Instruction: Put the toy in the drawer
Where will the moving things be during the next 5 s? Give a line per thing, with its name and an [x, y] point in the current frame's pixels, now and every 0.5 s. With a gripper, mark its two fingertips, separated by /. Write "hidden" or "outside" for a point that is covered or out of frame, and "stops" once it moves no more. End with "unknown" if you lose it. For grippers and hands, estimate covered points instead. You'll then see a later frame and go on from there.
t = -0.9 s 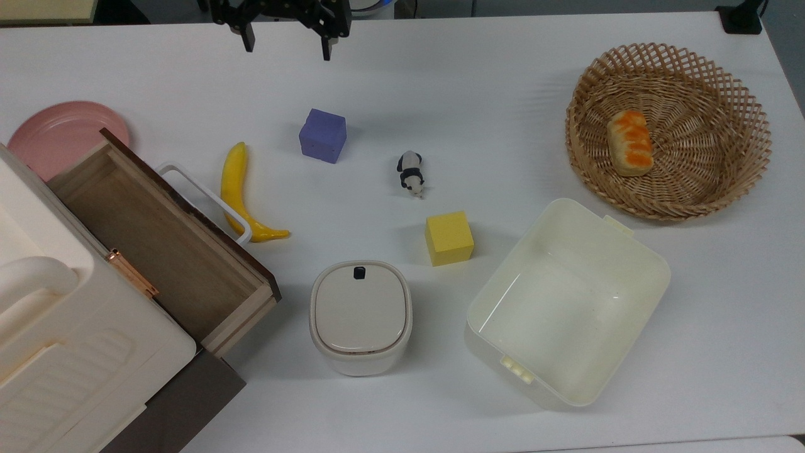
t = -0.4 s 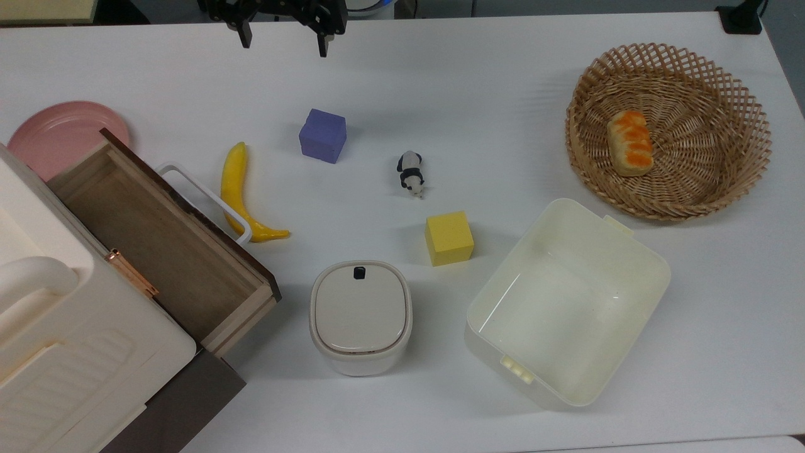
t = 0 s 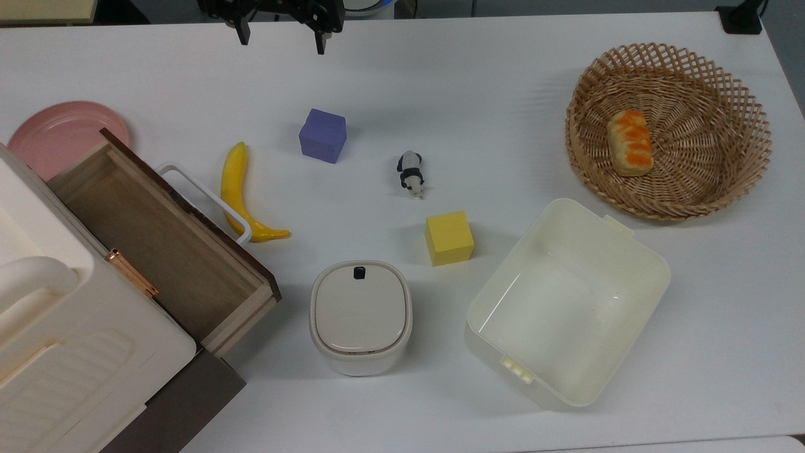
black and white toy animal: [411, 174] [411, 174] [411, 174] [411, 174] [411, 174] [411, 174] [411, 174] [411, 174] [410, 173] [369, 156] [186, 155]
black robot gripper: [244, 44]/[321, 53] [248, 41]/[325, 50] [245, 43]/[322, 52] [227, 49]/[303, 60] [244, 62]/[318, 72] [306, 109]/[375, 112] [355, 154]/[424, 156] [385, 168]/[441, 166] [395, 171]/[426, 169] [357, 155]/[382, 156] [172, 150]/[202, 155]

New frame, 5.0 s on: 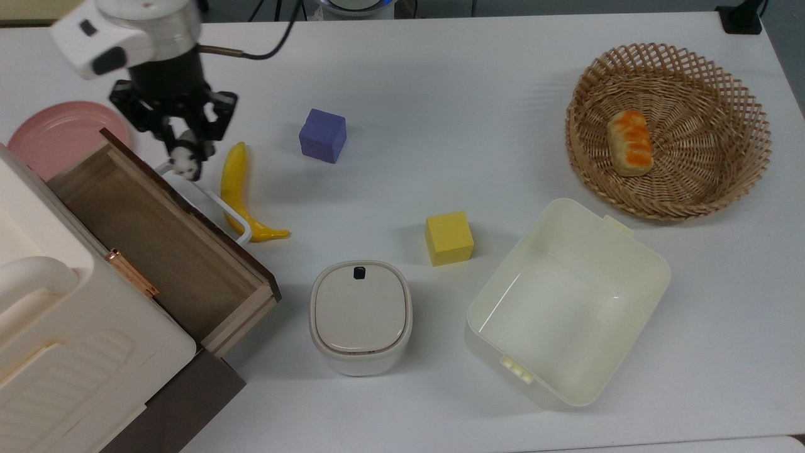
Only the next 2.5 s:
black and white toy animal: [186, 155] [144, 199] [133, 227] [148, 242] stops
black robot gripper: [172, 150]/[203, 155] [134, 189]/[161, 199] [120, 213]/[150, 226] [121, 218]/[163, 235] [172, 180]/[229, 196] [256, 111]/[328, 122]

